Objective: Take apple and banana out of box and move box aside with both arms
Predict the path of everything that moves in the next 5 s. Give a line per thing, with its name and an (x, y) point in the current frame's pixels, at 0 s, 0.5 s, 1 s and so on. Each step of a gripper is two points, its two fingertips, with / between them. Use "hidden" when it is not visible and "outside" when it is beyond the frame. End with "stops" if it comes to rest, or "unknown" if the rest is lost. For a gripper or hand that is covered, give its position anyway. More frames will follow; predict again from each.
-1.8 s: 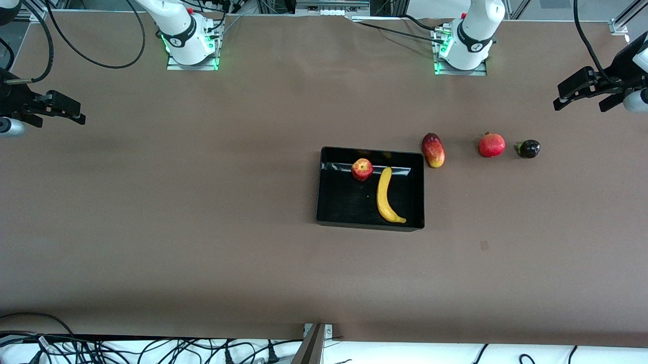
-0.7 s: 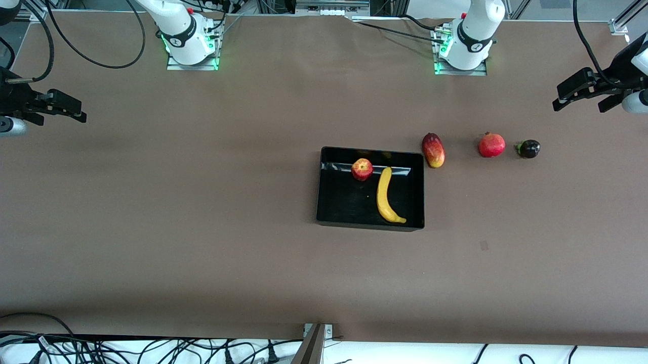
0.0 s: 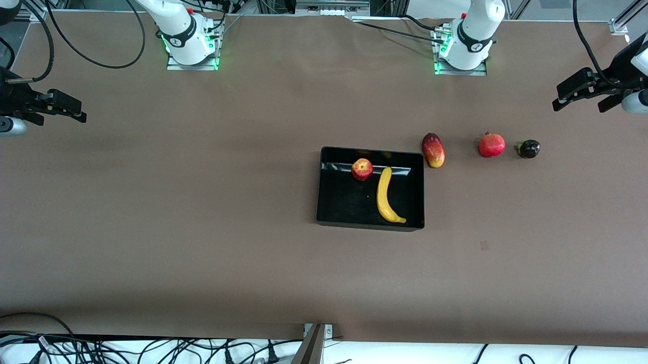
robot's left gripper: (555, 108)/(597, 109) (536, 114)/(577, 115) (473, 156)/(509, 149) (408, 182)/(438, 173) (380, 196)/(407, 183) (355, 184)/(381, 174) (350, 179)/(375, 170) (352, 175)/(375, 166) (354, 173)/(371, 167) (368, 187)/(386, 179) (441, 206)/(462, 201)

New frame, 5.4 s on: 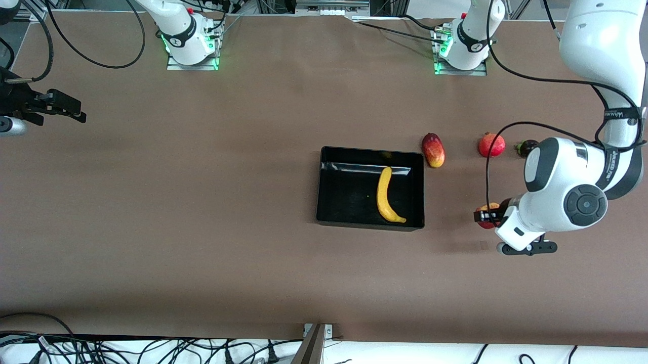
red-yellow apple: (489, 215) (490, 244) (492, 246) stops
yellow banana: (387, 197) (387, 197) (387, 197) (387, 197) (387, 197) (387, 197) (387, 196) (387, 195) (389, 191) (403, 185) (450, 185)
robot's left gripper: (479, 218)/(501, 216) (481, 243)/(501, 243) (481, 247)/(503, 248) (481, 237)/(511, 237) (418, 217)/(449, 210) (380, 208)/(406, 197) (378, 205)/(402, 194) (380, 201)/(397, 194) (381, 199)/(390, 196) (391, 194)/(401, 190) (440, 197)/(452, 194)

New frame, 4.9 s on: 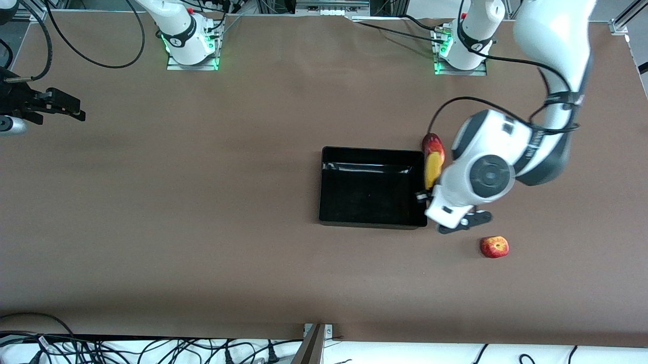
yellow banana: (435, 182) (511, 201) (533, 226) (528, 242) stops
black rectangular box: (373, 188) (373, 188) (373, 188) (373, 188) (372, 190) (371, 192) (343, 196) (275, 190) (190, 176) (162, 172) (163, 172)
robot's left gripper: (427, 195)/(438, 192) (499, 208)/(511, 207) (520, 232)/(532, 232) (516, 246)/(526, 247) (515, 251)/(525, 251) (510, 250)/(535, 251) (521, 227)/(554, 227) (535, 189)/(574, 189) (551, 149)/(593, 148) (542, 134)/(584, 135) (546, 115)/(589, 117)
robot's right gripper: (43, 120)/(82, 117) (69, 118)/(104, 112) (155, 151)/(189, 142) (250, 168)/(282, 166) (305, 175)/(328, 175) (324, 178)/(325, 178) (303, 181)/(304, 181) (208, 183)/(209, 183) (121, 164)/(122, 164) (117, 165)/(119, 165) (115, 164)/(123, 163)

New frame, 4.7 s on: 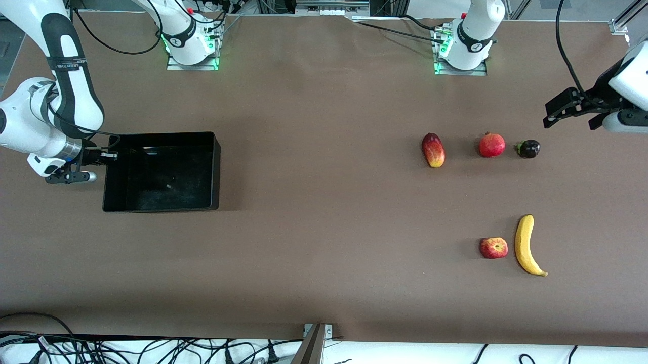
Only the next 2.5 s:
robot's left gripper: (545, 125)/(588, 127) (548, 115)/(591, 117) stops
robot's right gripper: (117, 165)/(119, 165) (111, 161)/(126, 160) (63, 163)/(93, 159) (25, 152)/(64, 144) (35, 145)/(76, 137) (41, 135)/(82, 130)

